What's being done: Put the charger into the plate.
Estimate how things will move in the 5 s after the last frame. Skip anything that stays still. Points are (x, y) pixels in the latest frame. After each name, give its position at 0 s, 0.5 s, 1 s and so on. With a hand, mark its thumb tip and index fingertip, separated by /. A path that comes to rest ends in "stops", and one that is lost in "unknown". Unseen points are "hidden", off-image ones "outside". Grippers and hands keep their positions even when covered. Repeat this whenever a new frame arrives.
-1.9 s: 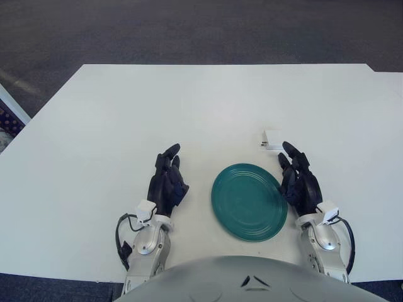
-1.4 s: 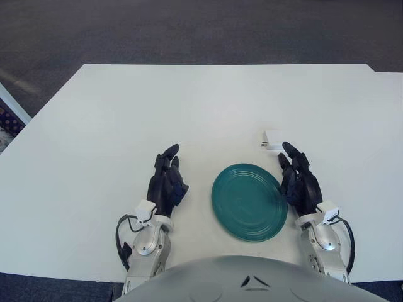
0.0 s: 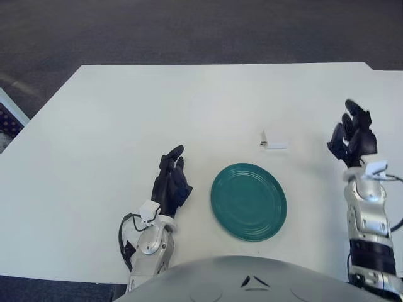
white charger: (276, 140) (276, 140) (276, 140) (276, 140) (276, 140) (276, 140) (279, 139) (284, 138) (290, 136) (291, 137) (276, 142)
right robot hand: (339, 124)/(347, 101) (285, 116)/(297, 84) (264, 128)/(269, 96) (259, 142)/(261, 111) (263, 150)/(264, 122) (264, 152)/(264, 125) (271, 150)/(271, 126) (279, 149)/(279, 126) (285, 149)/(287, 125) (286, 150)/(287, 126) (272, 157)/(269, 130)

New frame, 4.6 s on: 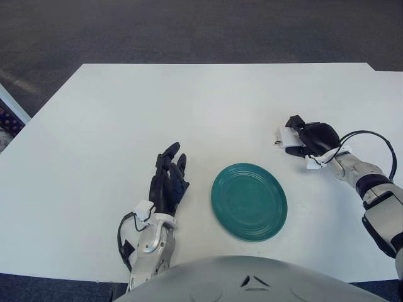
white charger: (290, 137) (272, 143) (254, 150) (243, 162) (243, 183) (243, 196) (241, 190) (239, 188) (245, 199) (247, 203) (247, 203)
right robot hand: (286, 150)/(286, 126) (269, 159)/(265, 131) (252, 167)/(244, 136) (243, 180)/(231, 147) (246, 200)/(231, 167) (248, 212)/(231, 180) (246, 207)/(229, 173) (241, 201)/(223, 160) (242, 199)/(220, 148) (246, 188)/(226, 133) (264, 145)/(259, 101)

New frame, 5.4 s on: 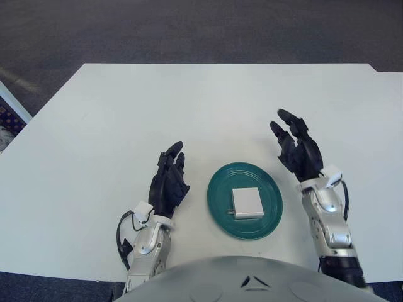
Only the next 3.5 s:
right robot hand: (285, 133)/(278, 111) (304, 150)/(290, 136) (309, 157)/(297, 141) (304, 158)/(297, 140) (300, 158)/(296, 138) (291, 161)/(293, 136) stops

